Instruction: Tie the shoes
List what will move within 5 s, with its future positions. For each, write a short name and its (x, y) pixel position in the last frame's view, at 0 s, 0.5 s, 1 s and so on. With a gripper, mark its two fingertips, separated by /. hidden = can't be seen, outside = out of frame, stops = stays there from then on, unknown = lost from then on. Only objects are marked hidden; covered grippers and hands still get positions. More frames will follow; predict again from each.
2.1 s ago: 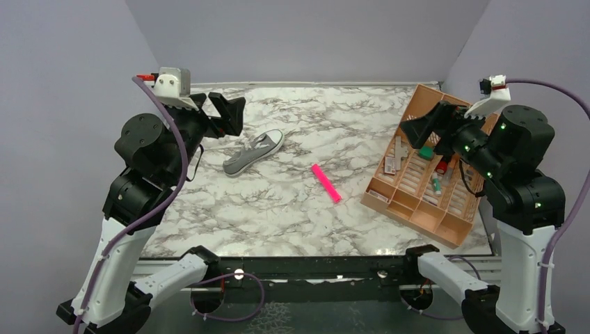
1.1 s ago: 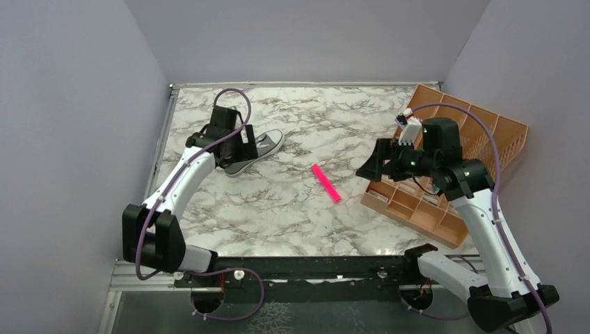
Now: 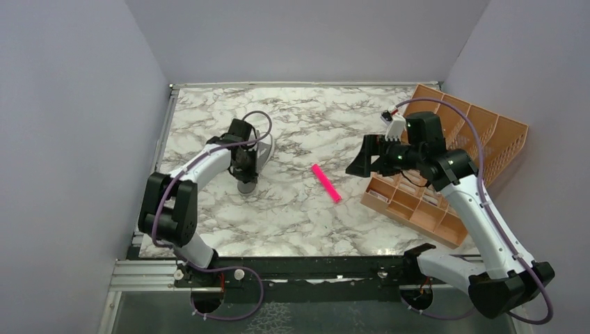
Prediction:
gray sneaker with white laces: (255, 163) (266, 198) (271, 209) (272, 212) (276, 208) (277, 193) (259, 180) (260, 190) (292, 195) stops
robot's left gripper: (255, 181)/(256, 181) (279, 209)/(279, 209) (275, 218)/(298, 214) (246, 195)/(262, 184) (256, 202)/(263, 196) (257, 204)/(263, 196) (229, 155)/(237, 148) (218, 163)/(228, 154) (250, 209)/(261, 200) (251, 214)/(263, 211) (245, 217)/(261, 216)
robot's right gripper: (347, 170)/(368, 168) (333, 178)/(350, 180) (316, 187)/(332, 188) (285, 217)/(297, 211) (286, 219)/(291, 216) (303, 207)/(303, 207) (262, 186)/(262, 186) (285, 201)/(285, 201) (305, 208)/(305, 208) (302, 203)/(312, 201) (306, 198)/(317, 194)

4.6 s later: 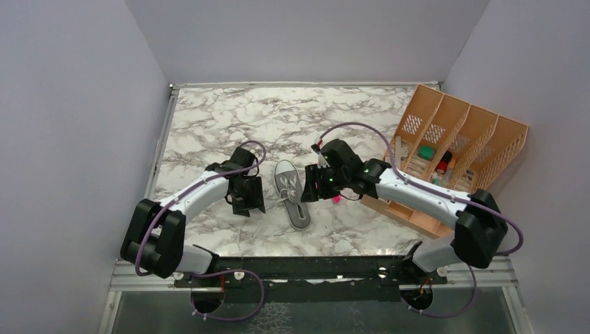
robot's left gripper: (250, 214)/(264, 211) (247, 218)/(260, 218) (264, 196)/(264, 196) (280, 168)/(280, 168) (280, 169)/(280, 169) (276, 167)/(276, 167) (280, 165)/(280, 165) (292, 179)/(292, 179) (295, 189)/(295, 189) (296, 193)/(296, 193) (298, 196)/(298, 196)
robot's right gripper: (302, 200)/(313, 197) (306, 197)/(317, 194) (310, 190)/(322, 187) (297, 191)/(304, 188) (289, 191)/(293, 188) (288, 190)/(289, 189) (291, 190)/(291, 190) (289, 184)/(289, 184) (293, 181)/(293, 181) (295, 181)/(295, 181) (296, 182)/(304, 178)

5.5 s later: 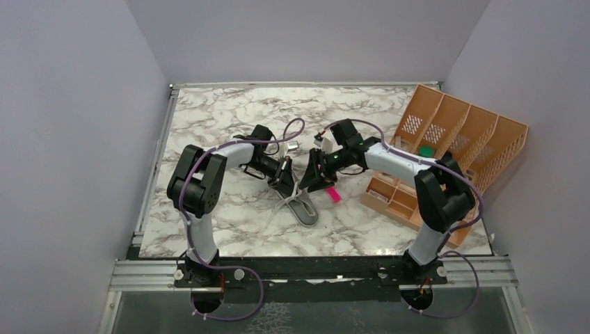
robot's left gripper: (298, 195)/(298, 195) (298, 195)/(298, 195) (290, 195)/(298, 193) (298, 190)/(309, 190) (294, 192)/(295, 192) (290, 194)/(290, 194) (290, 194)/(290, 194) (292, 193)/(292, 193) (276, 193)/(294, 193) (274, 210)/(287, 208) (272, 210)/(272, 210)
robot's right gripper: (300, 187)/(307, 190) (298, 191)/(302, 194) (305, 197)/(305, 197) (308, 193)/(308, 193) (308, 185)/(308, 185) (322, 213)/(327, 213) (309, 193)/(319, 186) (305, 200)/(309, 195) (310, 187)/(310, 187) (316, 179)/(316, 179) (312, 169)/(312, 169)

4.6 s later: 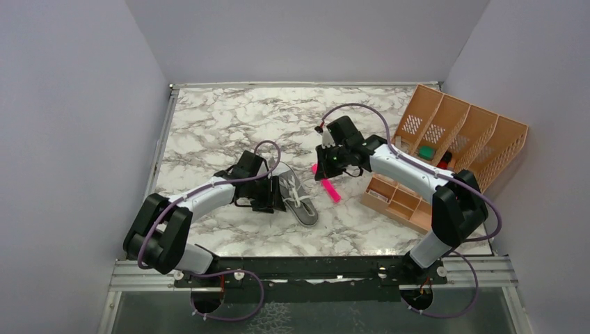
robot's left gripper: (275, 210)/(285, 209) (273, 209)/(273, 209) (265, 212)/(265, 212) (242, 224)/(242, 224) (226, 218)/(226, 218) (218, 214)/(218, 214) (215, 202)/(234, 188) (243, 185)/(261, 180) (246, 188)/(263, 186) (269, 214)/(274, 213) (274, 208)/(287, 207)
robot's right gripper: (316, 178)/(316, 178) (312, 169)/(312, 169) (322, 151)/(322, 151) (338, 154)/(338, 154) (347, 164)/(347, 164) (345, 165)/(345, 165) (316, 184)/(327, 181) (318, 201)/(321, 185) (318, 188)/(318, 188) (320, 190)/(320, 190) (322, 183)/(322, 183)

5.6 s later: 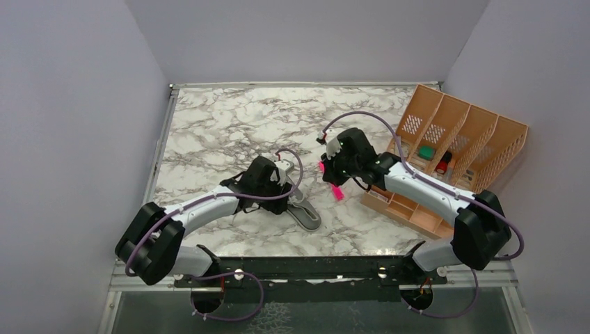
robot's left gripper: (275, 201)/(286, 207) (288, 195)/(289, 196) (289, 198)/(289, 198) (291, 202)/(291, 202) (294, 201)/(294, 201) (294, 200)/(294, 200) (294, 189)/(294, 189) (293, 192)/(293, 192) (290, 190)/(290, 190) (292, 191)/(292, 191) (289, 200)/(289, 200)
robot's right gripper: (324, 178)/(324, 178) (323, 177)/(323, 177) (309, 161)/(309, 161) (269, 179)/(269, 179) (269, 198)/(280, 197) (304, 180)/(316, 173) (282, 225)/(290, 214) (273, 209)/(283, 202) (275, 207)/(280, 205) (272, 223)/(272, 223) (277, 234)/(277, 234)

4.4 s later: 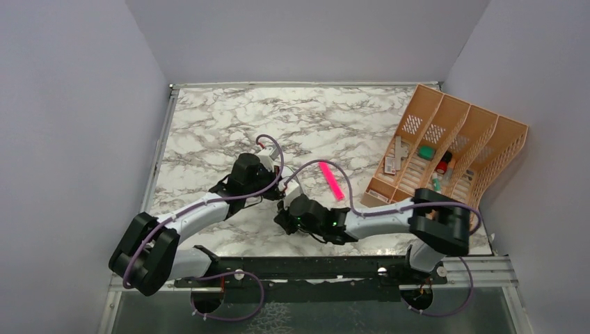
robot's left gripper: (292, 190)/(292, 190) (289, 200)/(289, 200) (287, 202)/(287, 202) (286, 200)/(286, 200) (286, 200)/(286, 200) (287, 195)/(287, 195) (288, 195)/(288, 195) (288, 195)/(288, 195) (288, 194)/(288, 194) (285, 200)/(285, 200) (285, 202)/(285, 202)
robot's right gripper: (275, 218)/(275, 218) (277, 232)/(277, 232) (281, 235)/(281, 235) (309, 225)/(309, 225) (333, 205)/(336, 205) (316, 191)/(325, 175) (307, 207)/(306, 196) (304, 206)/(303, 201) (304, 208)/(304, 206) (306, 201)/(306, 201) (304, 210)/(305, 204)

